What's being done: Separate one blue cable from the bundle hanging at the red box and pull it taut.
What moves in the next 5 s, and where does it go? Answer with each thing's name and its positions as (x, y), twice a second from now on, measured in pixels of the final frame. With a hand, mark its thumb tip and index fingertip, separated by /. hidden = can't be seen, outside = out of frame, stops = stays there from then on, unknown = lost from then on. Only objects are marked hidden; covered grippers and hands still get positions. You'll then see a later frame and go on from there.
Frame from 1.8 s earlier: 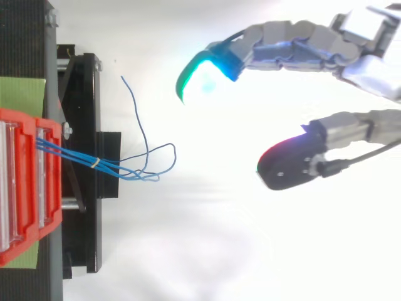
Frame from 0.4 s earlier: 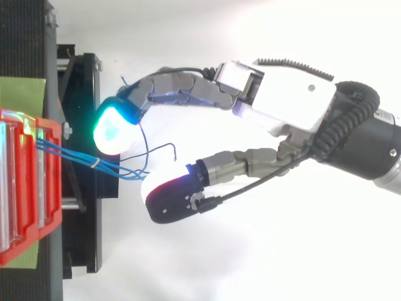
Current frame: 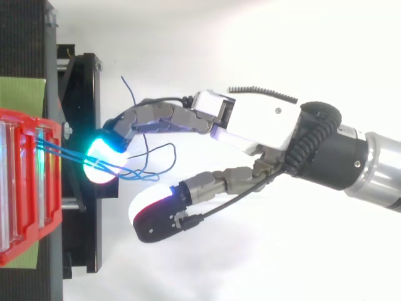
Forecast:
blue cable: (116, 162) (116, 162) (117, 163) (118, 161) (117, 158) (117, 158) (117, 159) (118, 159) (119, 159) (122, 163) (129, 172)
blue cable: (123, 165) (123, 165) (124, 166) (124, 165) (123, 162) (124, 161) (124, 162) (125, 162) (125, 163) (126, 167) (132, 176)
blue cable: (113, 149) (113, 149) (114, 151) (115, 150) (114, 144) (114, 146) (114, 147) (115, 149) (117, 150) (119, 156) (125, 165)
small beige tie: (95, 163) (96, 163) (98, 163) (99, 162) (98, 160) (97, 161) (98, 162) (99, 161) (101, 161) (105, 166) (117, 176)
robot hand: (133, 216)/(96, 178) (127, 221)/(86, 191) (121, 225)/(80, 200) (119, 223)/(82, 199) (119, 215)/(89, 188) (118, 204)/(90, 178) (121, 193)/(94, 171) (117, 196)/(93, 178) (113, 199)/(92, 185) (113, 205)/(95, 194) (119, 212)/(109, 205)

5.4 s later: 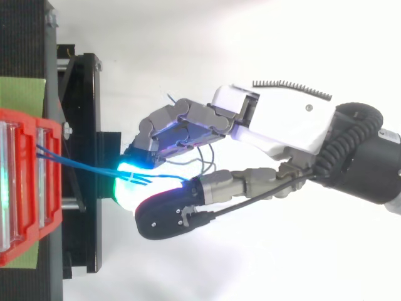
blue cable: (144, 172) (152, 169) (155, 159) (157, 146) (154, 139) (153, 136) (154, 130) (154, 126) (146, 126) (143, 124) (145, 114)
blue cable: (144, 176) (152, 173) (155, 166) (157, 153) (154, 146) (153, 144) (154, 140) (153, 133) (146, 133) (144, 131) (146, 122)
blue cable: (139, 165) (147, 165) (149, 160) (151, 150) (147, 142) (146, 140) (146, 136) (145, 131) (140, 130) (138, 128) (139, 120)
small beige tie: (132, 176) (137, 172) (138, 165) (132, 154) (134, 146) (133, 143) (132, 137) (133, 133) (132, 132) (131, 129) (133, 120)
robot hand: (133, 213)/(130, 206) (138, 212)/(139, 207) (139, 206)/(143, 204) (129, 195)/(137, 193) (132, 177)/(138, 186) (131, 178)/(136, 178) (136, 176)/(136, 172) (131, 164)/(136, 166) (129, 171)/(134, 163) (134, 185)/(135, 161) (127, 149)/(136, 152)

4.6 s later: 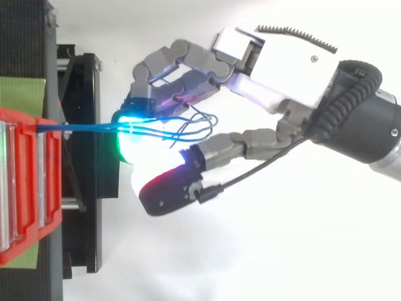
blue cable: (143, 123) (145, 112) (144, 112) (141, 108) (140, 110) (142, 116) (143, 126) (142, 131) stops
blue cable: (144, 130) (146, 120) (146, 119) (143, 116) (142, 124) (143, 137) (141, 153) (137, 163) (136, 163) (138, 161) (143, 162)
blue cable: (138, 127) (139, 119) (139, 118) (136, 116) (136, 121) (136, 132) (134, 147) (130, 156) (129, 157) (131, 157) (135, 160)
small beige tie: (131, 128) (133, 118) (134, 118) (130, 116) (129, 125) (129, 138) (128, 151) (125, 162) (123, 163) (122, 161) (123, 159)
robot hand: (136, 187)/(135, 161) (125, 140)/(137, 150) (135, 169)/(138, 150) (128, 146)/(132, 149) (123, 135)/(128, 148) (125, 150)/(129, 152) (127, 174)/(128, 164) (131, 193)/(124, 171) (131, 194)/(122, 170) (129, 186)/(124, 170) (127, 167)/(127, 173)

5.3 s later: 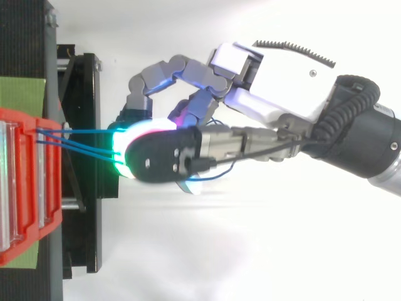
blue cable: (144, 130) (145, 134) (145, 130) (145, 129) (146, 128) (149, 126) (151, 127) (155, 124) (161, 118) (165, 114) (169, 114)
blue cable: (147, 162) (143, 159) (145, 153) (145, 152) (143, 156) (145, 160) (146, 165) (152, 152) (155, 150) (157, 152) (161, 147)
blue cable: (137, 162) (136, 159) (137, 161) (136, 162) (128, 166) (117, 174) (99, 170) (106, 163) (109, 167) stops
small beige tie: (124, 158) (123, 159) (127, 153) (132, 152) (133, 157) (133, 161) (137, 167) (140, 150) (146, 150) (145, 156) (139, 147)
robot hand: (125, 155)/(129, 174) (132, 197)/(126, 174) (133, 179)/(125, 167) (132, 168)/(128, 161) (132, 173)/(130, 161) (132, 177)/(130, 162) (140, 188)/(130, 163) (142, 179)/(126, 157) (147, 163)/(139, 152) (162, 169)/(142, 149) (167, 151)/(154, 145)

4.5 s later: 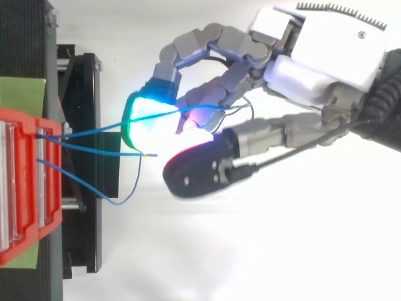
blue cable: (165, 114) (169, 114) (172, 114) (172, 113) (172, 112) (172, 113) (172, 116) (173, 120) (174, 121) (174, 121) (174, 125)
blue cable: (157, 152) (161, 147) (164, 141) (164, 141) (165, 142) (165, 142) (165, 142) (165, 144) (158, 150) (140, 162) (126, 173)
small beige tie: (145, 156) (139, 147) (133, 139) (132, 138) (131, 138) (131, 138) (131, 139) (131, 140) (128, 149) (121, 167) (116, 183)
robot hand: (162, 169)/(142, 149) (167, 151)/(154, 145) (173, 133)/(165, 142) (173, 120)/(165, 142) (173, 108)/(166, 142) (167, 114)/(166, 141) (168, 117)/(167, 142) (169, 121)/(167, 143) (169, 123)/(167, 143) (170, 123)/(167, 143) (172, 125)/(167, 147)

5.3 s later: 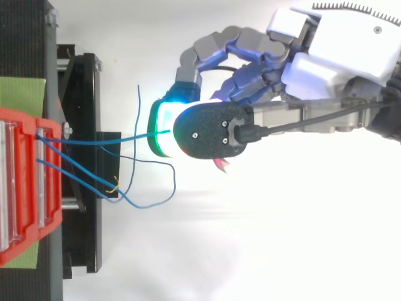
blue cable: (175, 130) (175, 140) (175, 145) (174, 150) stops
blue cable: (125, 179) (125, 178) (123, 180) stops
small beige tie: (115, 186) (115, 186) (113, 189) (111, 193) (110, 194) (109, 194) (107, 196) (108, 195) stops
robot hand: (174, 130)/(170, 153) (174, 140)/(169, 162) (172, 145)/(169, 167) (171, 150)/(169, 173) (171, 153)/(167, 174) (170, 154)/(166, 175) (169, 163)/(164, 176) (167, 161)/(164, 174) (169, 146)/(164, 174) stops

